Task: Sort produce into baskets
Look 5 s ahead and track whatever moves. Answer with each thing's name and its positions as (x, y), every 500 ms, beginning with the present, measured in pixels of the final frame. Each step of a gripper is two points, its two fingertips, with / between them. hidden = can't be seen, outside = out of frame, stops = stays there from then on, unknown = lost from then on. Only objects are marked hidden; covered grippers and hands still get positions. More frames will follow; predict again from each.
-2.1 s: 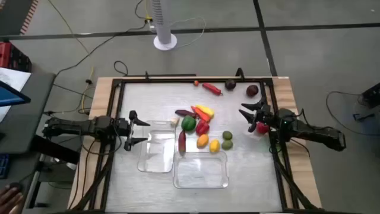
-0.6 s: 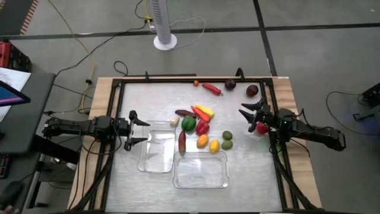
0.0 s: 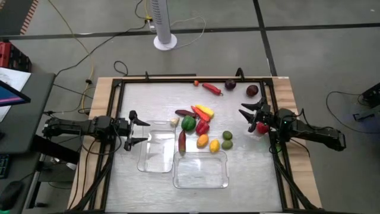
robot's left gripper: (150, 126)/(148, 139) (150, 126)/(148, 139) (150, 126)/(148, 139) (150, 123)/(149, 134) (149, 120)/(149, 129) (145, 110)/(145, 119) (152, 100)/(157, 109) (171, 93)/(175, 102) (182, 101)/(184, 110) stops
robot's right gripper: (239, 110)/(241, 105) (239, 110)/(241, 104) (239, 110)/(241, 104) (239, 110)/(241, 105) (239, 109)/(242, 103) (238, 113)/(240, 108) (239, 119)/(239, 113) (238, 119)/(239, 113) (239, 117)/(240, 112) (241, 113)/(241, 107) (233, 114)/(234, 108)

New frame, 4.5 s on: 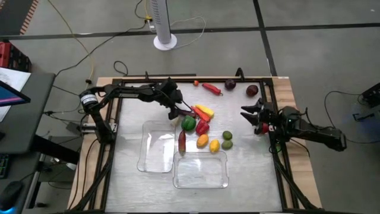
dark red chili pepper: (186, 114) (186, 113) (187, 112) (188, 111) (188, 109) (191, 143) (194, 157) (195, 163) stops
robot's left gripper: (182, 104)/(183, 113) (183, 102)/(184, 111) (183, 106)/(184, 115) (182, 108)/(183, 111) (181, 105)/(181, 107) (184, 142)/(183, 145) (189, 158)/(187, 161) (193, 150)/(190, 161) (195, 117)/(196, 131) (193, 117)/(191, 131) (190, 116)/(186, 129)
robot's right gripper: (241, 113)/(241, 107) (233, 114)/(234, 108) (229, 117)/(230, 110) stops

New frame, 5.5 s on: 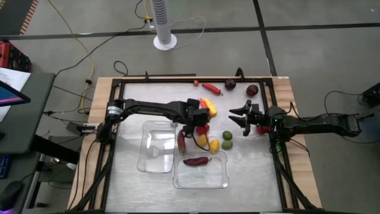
green bell pepper: hidden (204, 160) (206, 170) (208, 176) stops
robot's left gripper: (196, 113)/(193, 126) (211, 156)/(203, 169) (211, 140)/(206, 157) (204, 118)/(199, 132) (204, 119)/(196, 131) (205, 120)/(196, 131) (205, 122)/(200, 129) (203, 117)/(200, 124) (205, 122)/(202, 134) (201, 119)/(200, 132) (201, 120)/(199, 135)
robot's right gripper: (229, 116)/(230, 110) (229, 116)/(229, 110) (229, 116)/(229, 110) (229, 116)/(229, 110) (229, 116)/(230, 110) (229, 116)/(230, 110) (229, 116)/(230, 110) (226, 121)/(228, 114) (222, 127)/(224, 120) (212, 130)/(215, 122) (209, 129)/(212, 121)

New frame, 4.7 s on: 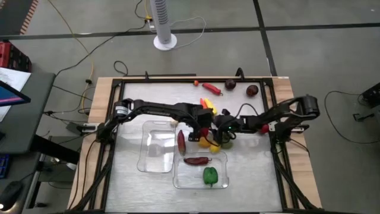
red bell pepper: (204, 130) (203, 130) (203, 130) (204, 129) (208, 132) (208, 147) (198, 165) (191, 171) (187, 175) stops
robot's left gripper: (201, 119)/(199, 133) (203, 120)/(199, 134) (204, 120)/(199, 133) (203, 123)/(200, 131) (208, 119)/(205, 127) (206, 150)/(200, 157) (204, 150)/(197, 166) (201, 129)/(198, 143) (205, 134)/(202, 147) (205, 134)/(203, 145) (203, 136)/(201, 142)
robot's right gripper: (207, 130)/(210, 122) (212, 131)/(214, 123) (217, 129)/(220, 120) (218, 128)/(222, 120) (224, 126)/(228, 118) stops

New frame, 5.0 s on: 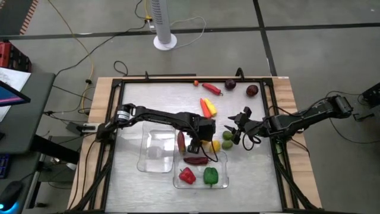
orange mango: (204, 142) (192, 140) (175, 139) (158, 138) (161, 141) (160, 143) stops
robot's left gripper: (203, 136)/(201, 142) (187, 137)/(185, 144) (166, 129)/(165, 136) (160, 128)/(159, 142) (179, 114)/(180, 127) (175, 115)/(177, 125) (179, 112)/(182, 123) (177, 114)/(179, 124) (173, 115)/(175, 125) (173, 118)/(174, 124) (174, 119)/(174, 123)

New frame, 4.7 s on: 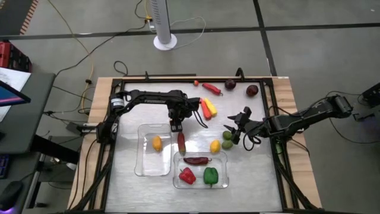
white garlic bulb: (174, 122) hidden hidden hidden (185, 154) (187, 160) (182, 163) stops
robot's left gripper: (174, 119)/(174, 123) (178, 118)/(179, 122) (187, 148)/(185, 152) (175, 157)/(173, 161) (188, 156)/(185, 161) (194, 138)/(191, 151) (190, 131)/(184, 139) (191, 133)/(183, 138) (193, 130)/(186, 136) (186, 127)/(184, 135) (184, 129)/(181, 136)

